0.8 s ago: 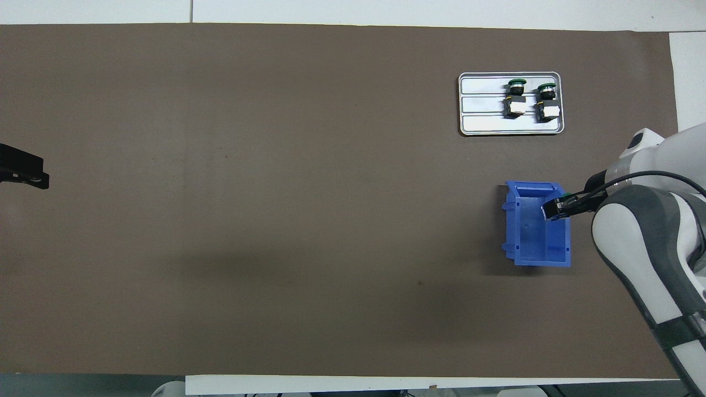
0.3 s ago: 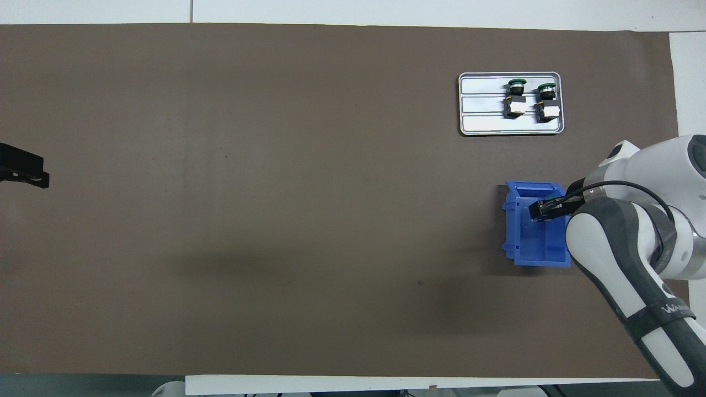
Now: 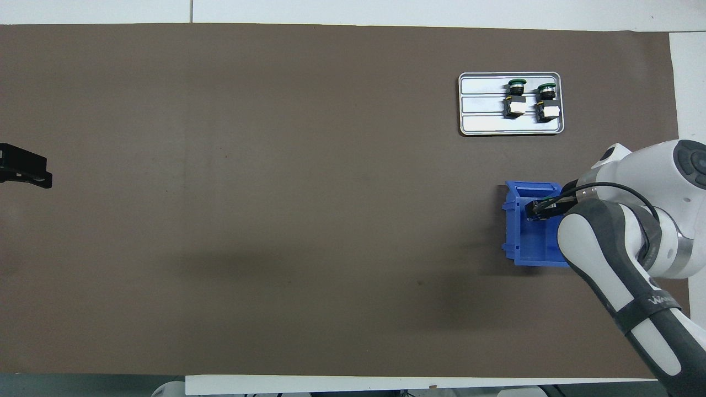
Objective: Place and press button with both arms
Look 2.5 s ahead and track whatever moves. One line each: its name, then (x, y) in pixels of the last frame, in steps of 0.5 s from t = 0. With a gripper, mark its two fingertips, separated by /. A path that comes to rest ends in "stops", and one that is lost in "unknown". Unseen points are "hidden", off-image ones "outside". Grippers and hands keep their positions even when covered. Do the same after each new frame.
green push button switch: (538, 207) (533, 209) (537, 204) (531, 233) (535, 239) (535, 239)
robot's right gripper: (545, 213)/(531, 214) (539, 214)/(524, 216) (543, 211)/(525, 213) (566, 201)/(527, 206) (618, 179)/(570, 186) outside/(669, 170)

